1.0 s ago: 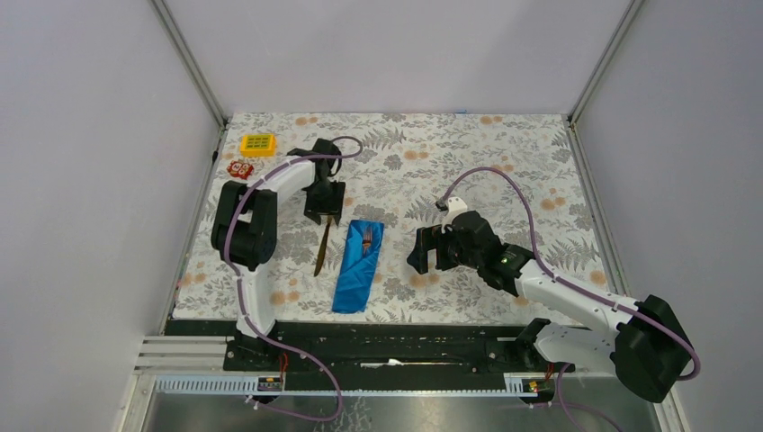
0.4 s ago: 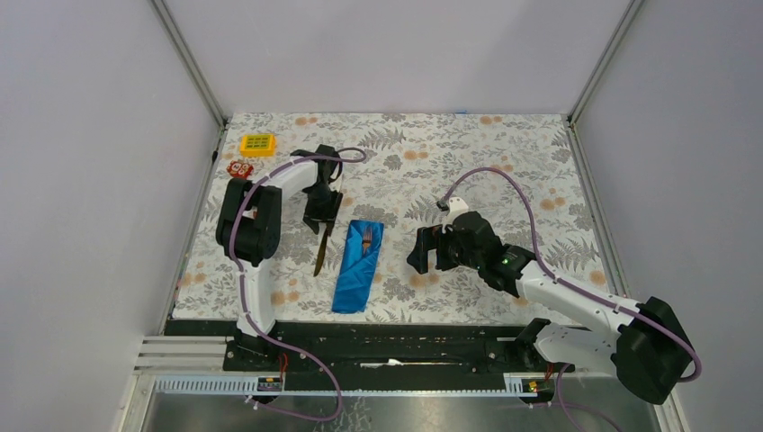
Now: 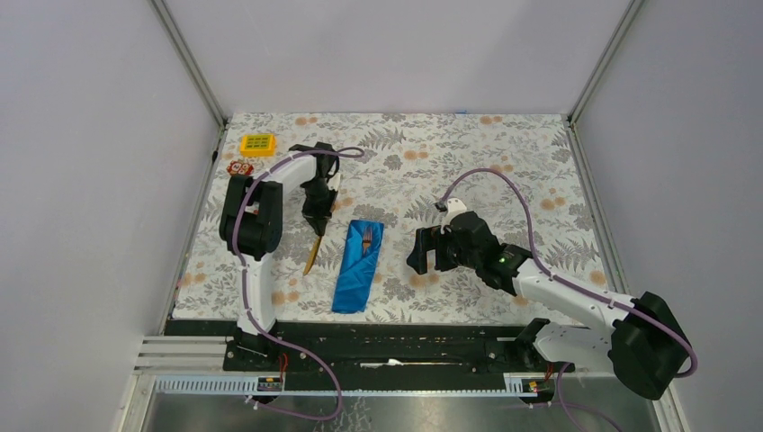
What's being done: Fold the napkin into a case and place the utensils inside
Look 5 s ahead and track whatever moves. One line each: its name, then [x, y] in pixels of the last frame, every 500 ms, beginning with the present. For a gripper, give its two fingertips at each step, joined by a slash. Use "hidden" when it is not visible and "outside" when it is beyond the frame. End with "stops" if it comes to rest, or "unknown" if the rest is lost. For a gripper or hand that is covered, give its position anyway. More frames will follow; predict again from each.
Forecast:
wooden knife: [320, 237] [318, 236] [325, 222] [341, 203] [358, 208] [383, 225] [395, 257] [398, 265] [398, 266] [397, 266] [380, 261]
robot's left gripper: [322, 234]/[322, 234] [321, 229]/[321, 229] [326, 216]/[326, 216] [344, 204]/[344, 204] [340, 204]/[349, 198] [362, 230]/[376, 246] [389, 264]/[390, 291] [392, 260]/[392, 282] [395, 268]/[394, 281] [394, 274]/[394, 279] [383, 267]/[384, 272]
robot's right gripper: [408, 260]/[435, 253] [398, 263]/[425, 257] [365, 251]/[390, 244] [346, 238]/[366, 232] [357, 232]/[357, 232] [397, 263]/[397, 263] [403, 286]/[403, 286] [402, 287]/[402, 287] [401, 287]/[401, 287] [401, 289]/[401, 289] [432, 214]/[451, 217]

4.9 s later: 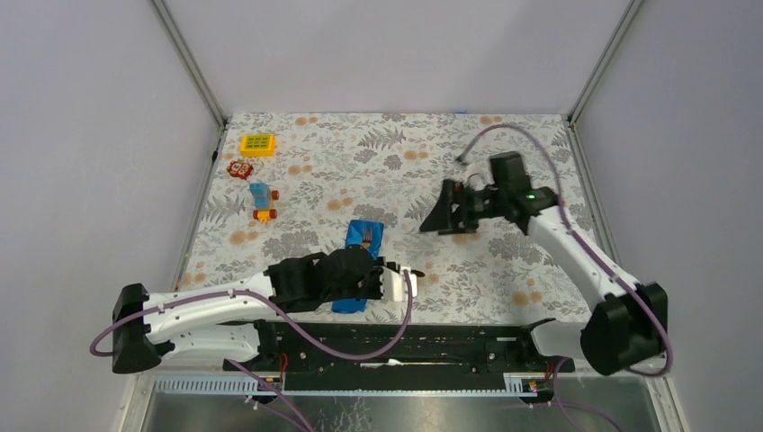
wooden knife: [386, 267] [347, 225] [357, 221] [360, 223] [358, 229] [357, 237] [355, 249] [354, 258] stops
robot's left gripper: [388, 271]/[388, 276] [355, 205]/[359, 206] [361, 204]/[365, 205] [363, 205]/[367, 206] [362, 214]/[366, 214] [357, 225]/[361, 225] [354, 243]/[358, 243] [351, 251]/[355, 251] [350, 253]/[355, 253] [346, 253]/[357, 252] [337, 195]/[362, 197]
robot's right gripper: [419, 230]/[436, 232] [439, 220]/[458, 226] [394, 264]/[402, 267] [374, 254]/[379, 257] [376, 251]/[376, 251] [375, 251]/[375, 251] [373, 250]/[373, 250] [372, 250]/[372, 250] [372, 249]/[372, 249] [372, 250]/[372, 250] [375, 226]/[397, 228]

